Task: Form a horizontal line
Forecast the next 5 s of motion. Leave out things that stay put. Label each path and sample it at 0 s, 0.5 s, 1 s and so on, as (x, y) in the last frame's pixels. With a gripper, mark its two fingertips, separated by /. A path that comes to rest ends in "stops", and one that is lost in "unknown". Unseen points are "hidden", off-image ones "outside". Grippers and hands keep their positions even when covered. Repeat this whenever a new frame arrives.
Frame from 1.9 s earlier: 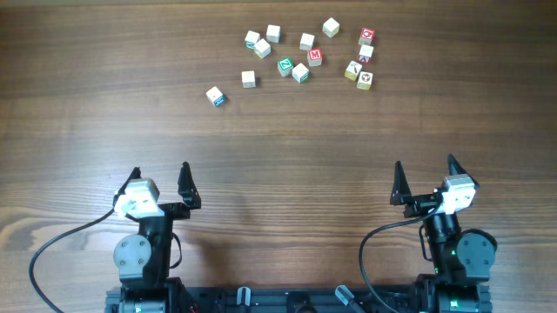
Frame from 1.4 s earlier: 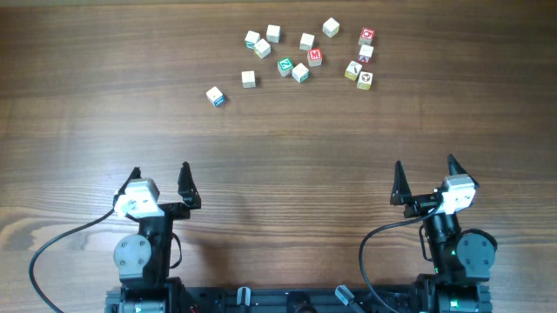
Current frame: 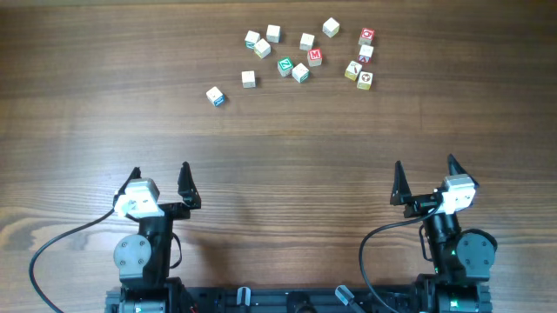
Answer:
robot's left gripper: (138, 170)/(183, 164) (138, 167)/(185, 163) (118, 97)/(170, 91) (178, 80)/(218, 71) (195, 110)/(227, 88) (196, 110)/(225, 90) (207, 105)/(213, 101) (198, 111)/(206, 107) (240, 142)/(249, 141) (269, 168)/(278, 168) (285, 173)/(293, 173)

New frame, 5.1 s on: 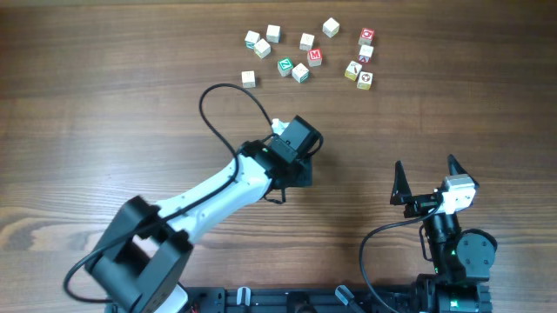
white block with red U: (249, 79) (249, 79) (249, 79) (249, 79) (249, 79) hidden hidden hidden hidden hidden (355, 186)
robot's left gripper: (292, 172)/(301, 172) (317, 178)/(326, 179) (321, 174)/(340, 177) (315, 148)/(339, 150) (234, 59)/(275, 53) (235, 84)/(267, 79) (245, 81)/(258, 79) (244, 71)/(255, 69) (310, 98)/(323, 100) (347, 135)/(361, 140) (342, 156)/(358, 162)

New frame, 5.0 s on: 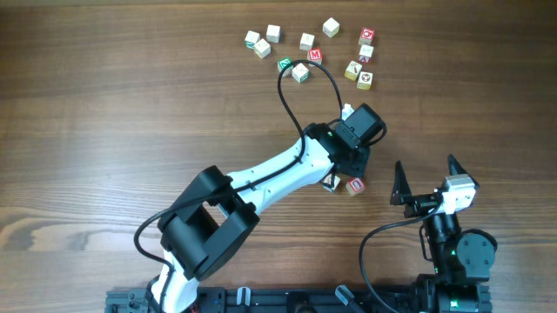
robot's left gripper: (342, 156)/(358, 162) (343, 158)/(360, 164) (297, 129)/(330, 138) (180, 105)/(230, 103) (47, 182)/(95, 140) (39, 192)/(86, 146) stops
robot's right gripper: (399, 162)/(447, 156) (399, 162)/(447, 156) (399, 162)/(447, 156) (400, 161)/(445, 158) (420, 153)/(425, 165) (409, 156)/(415, 165) (383, 161)/(404, 167) (390, 99)/(420, 113) (367, 65)/(404, 71) (353, 79)/(385, 81) (362, 80)/(375, 81)

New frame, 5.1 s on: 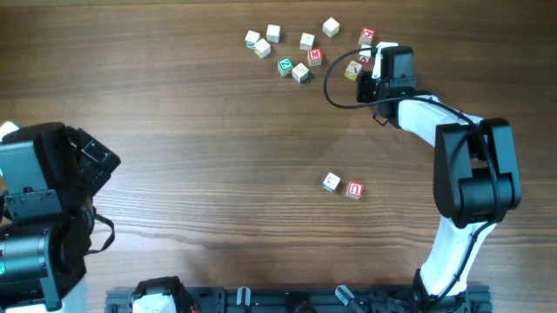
robot's left gripper: (39, 192)/(86, 146) (39, 192)/(86, 146) (39, 192)/(86, 146) (39, 192)/(86, 146) (39, 192)/(86, 146) (39, 192)/(86, 146) (43, 187)/(89, 142) (80, 149)/(98, 132) (173, 135)/(173, 135) (252, 140)/(252, 140) (286, 157)/(286, 157)
robot's right gripper: (363, 80)/(373, 80) (373, 66)/(382, 66) (393, 128)/(404, 130) (379, 178)/(388, 182) (373, 180)/(384, 184) (361, 182)/(395, 198) (367, 136)/(403, 153) (371, 135)/(402, 155) (381, 140)/(404, 155) (391, 150)/(414, 163) (389, 172)/(400, 178)

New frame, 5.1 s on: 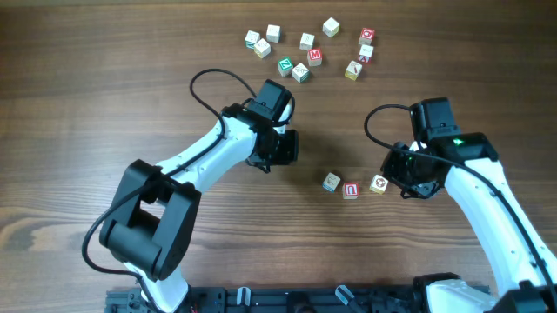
robot's left gripper: (291, 159)/(291, 159) (301, 163)/(301, 163) (305, 170)/(305, 170) (315, 178)/(315, 178) (325, 188)/(325, 188) (317, 186)/(317, 186) (310, 170)/(310, 170) (327, 183)/(327, 183) stops
robot's right gripper: (386, 174)/(395, 180) (379, 186)/(382, 188) (368, 182)/(368, 182) (365, 192)/(365, 192) (355, 184)/(355, 184) (357, 184)/(357, 184) (360, 189)/(360, 189) (356, 189)/(357, 189) (357, 188)/(357, 188) (384, 158)/(384, 158) (398, 168)/(398, 168)

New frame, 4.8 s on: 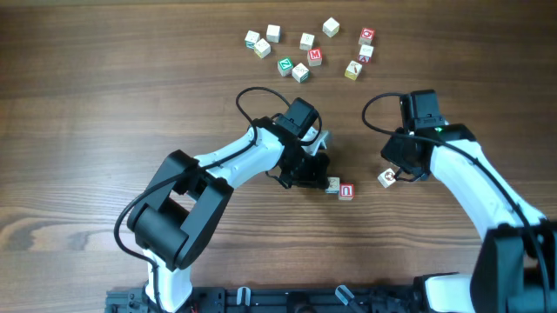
yellow-sided block with ball picture: (387, 177) (380, 185) (375, 191) (369, 194) (365, 193) (361, 193) stops
robot's left gripper: (327, 187)/(327, 187) (327, 187)/(327, 187) (327, 187)/(327, 187) (327, 187)/(327, 187) (327, 187)/(327, 187) (327, 187)/(327, 187) (327, 187)/(327, 187) (328, 183)/(328, 183) (330, 157)/(330, 157) (330, 156)/(330, 156) (333, 169)/(333, 169)
robot's right gripper: (400, 158)/(401, 158) (392, 178)/(392, 178) (384, 189)/(384, 189) (383, 195)/(384, 195) (375, 194)/(375, 194) (370, 192)/(370, 192) (377, 173)/(377, 173) (370, 155)/(370, 155) stops

